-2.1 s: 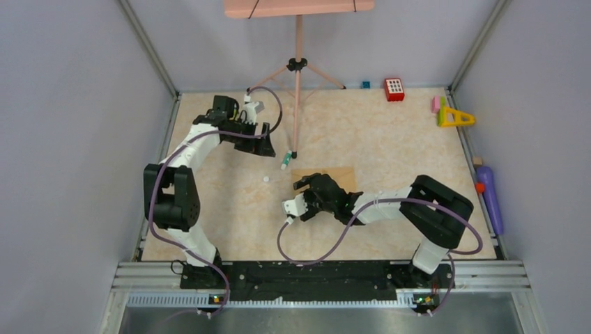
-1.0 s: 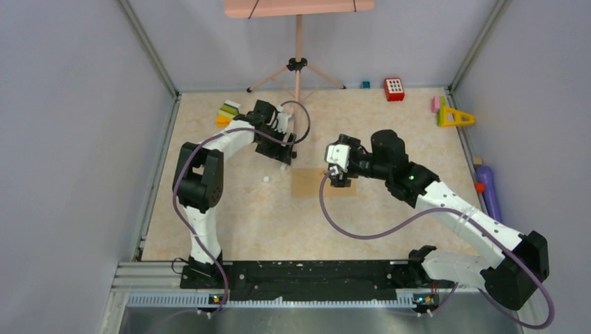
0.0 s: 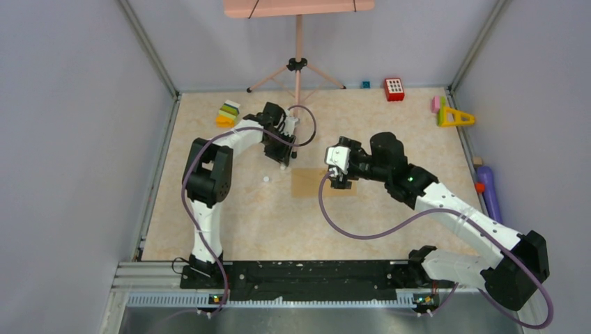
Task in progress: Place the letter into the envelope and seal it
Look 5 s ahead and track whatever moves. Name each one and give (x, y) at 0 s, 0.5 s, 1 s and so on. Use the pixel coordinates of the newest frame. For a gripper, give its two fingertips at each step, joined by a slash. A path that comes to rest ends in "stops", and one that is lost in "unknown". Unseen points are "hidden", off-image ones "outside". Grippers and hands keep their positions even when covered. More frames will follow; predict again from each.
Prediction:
green and white glue stick: (286, 161) (286, 160) (278, 149) (295, 151) (308, 167) (314, 179) (314, 181) stops
robot's left gripper: (281, 162)/(288, 165) (283, 162)/(286, 164) (272, 154)/(276, 155) (290, 148)/(292, 152) (305, 176)/(306, 181) (308, 180)/(309, 185) (308, 181)/(309, 186) (309, 183)/(310, 187) stops
robot's right gripper: (326, 174)/(331, 148) (327, 172)/(332, 146) (326, 171)/(334, 144) (331, 162)/(337, 146) (325, 166)/(327, 162) (322, 173)/(323, 170) (319, 181)/(321, 178) stops

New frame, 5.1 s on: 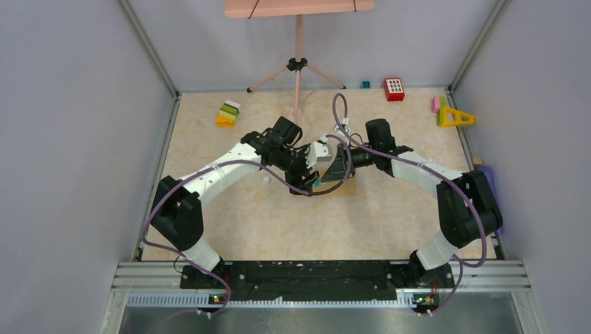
green and white glue stick: (316, 184) (316, 183) (318, 184) (319, 183) (315, 177) (313, 168) (316, 169) (317, 172) (318, 175) (323, 185) (325, 191)
robot's left gripper: (309, 177)/(312, 195) (310, 182)/(312, 193) (313, 191)/(314, 195) (318, 196)/(317, 198) (311, 180)/(312, 184) (309, 172)/(311, 176) (311, 173)/(313, 177) (312, 177)/(314, 181) (312, 178)/(314, 182) (317, 187)/(318, 191) (320, 197)/(320, 200)
robot's right gripper: (321, 180)/(321, 179) (320, 181)/(321, 180) (322, 182)/(323, 181) (331, 197)/(329, 180) (330, 175)/(332, 167) (325, 166)/(327, 166) (322, 167)/(324, 168) (322, 167)/(324, 168) (322, 171)/(323, 171) (326, 178)/(326, 176) (328, 189)/(328, 176)

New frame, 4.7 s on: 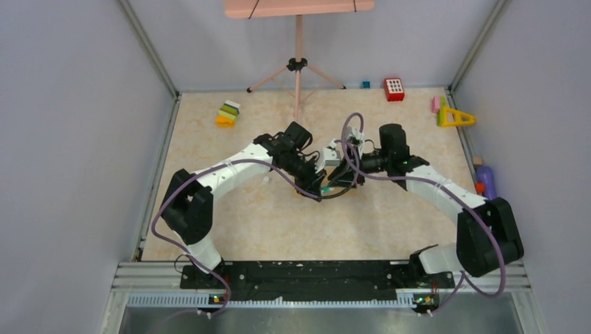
green and white glue stick: (325, 190) (323, 187) (319, 181) (319, 179) (320, 182) (324, 190) (324, 190) (321, 183) stops
robot's left gripper: (320, 195)/(321, 199) (318, 193)/(318, 196) (312, 182)/(314, 186) (312, 184)/(313, 188) (313, 185)/(314, 189) (320, 195)/(320, 198) (319, 200)/(319, 204) (313, 187)/(315, 191) stops

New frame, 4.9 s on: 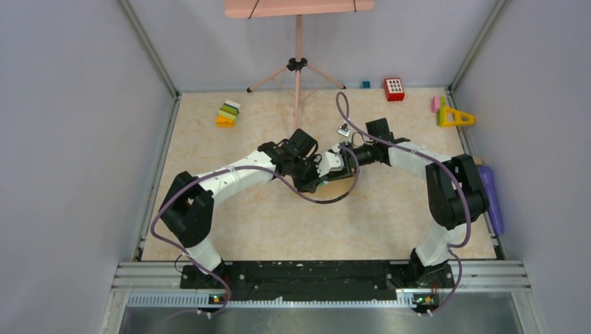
green and white glue stick: (322, 183) (323, 185) (323, 188) (323, 187) (322, 186) (321, 186) (320, 183) (319, 179) (318, 176) stops
robot's left gripper: (313, 187)/(314, 191) (315, 194)/(316, 198) (317, 198)/(318, 201) (318, 193)/(318, 196) (316, 192)/(317, 196) (316, 193)/(317, 197) (321, 201)/(321, 205) (318, 195)/(318, 198) (312, 180)/(314, 184) stops
robot's right gripper: (326, 179)/(327, 179) (327, 185)/(327, 184) (328, 186)/(330, 178) (326, 182)/(328, 179) (327, 185)/(328, 182) (325, 185)/(326, 184) (332, 197)/(330, 188) (333, 195)/(333, 180) (326, 174)/(329, 171) (323, 170)/(325, 171) (322, 167)/(323, 169)

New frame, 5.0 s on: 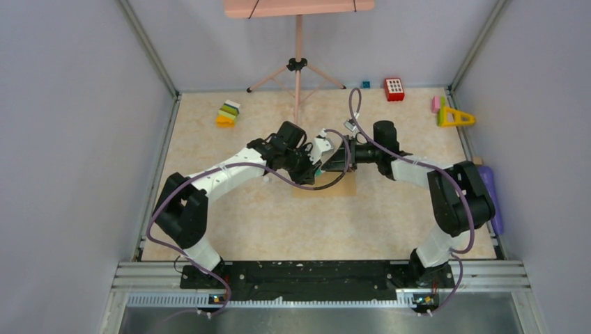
green and white glue stick: (317, 172) (317, 172) (319, 179) (317, 176) (315, 174) (316, 171) (318, 173) (319, 178) (322, 186) (320, 183) (317, 174)
robot's left gripper: (312, 179)/(314, 182) (312, 179)/(314, 183) (317, 186)/(318, 189) (318, 192)/(318, 195) (311, 181)/(313, 184) (310, 177)/(312, 181) (311, 178)/(313, 182) (314, 184)/(315, 188) (320, 197)/(320, 200) (316, 191)/(317, 194) (312, 180)/(314, 184)
robot's right gripper: (322, 167)/(323, 169) (321, 168)/(322, 168) (325, 173)/(325, 171) (324, 182)/(325, 171) (324, 169)/(327, 165) (322, 168)/(326, 170) (322, 168)/(324, 169) (324, 174)/(324, 173) (326, 185)/(326, 176) (323, 174)/(326, 168) (321, 174)/(324, 174)

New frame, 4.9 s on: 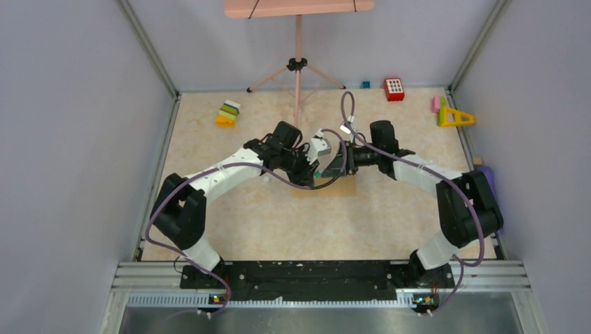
robot's left gripper: (312, 181)/(314, 184) (312, 180)/(314, 183) (311, 179)/(313, 183) (312, 180)/(314, 184) (312, 180)/(314, 184) (314, 184)/(315, 188) (319, 193)/(319, 195) (316, 188)/(316, 191) (312, 181)/(314, 185) stops

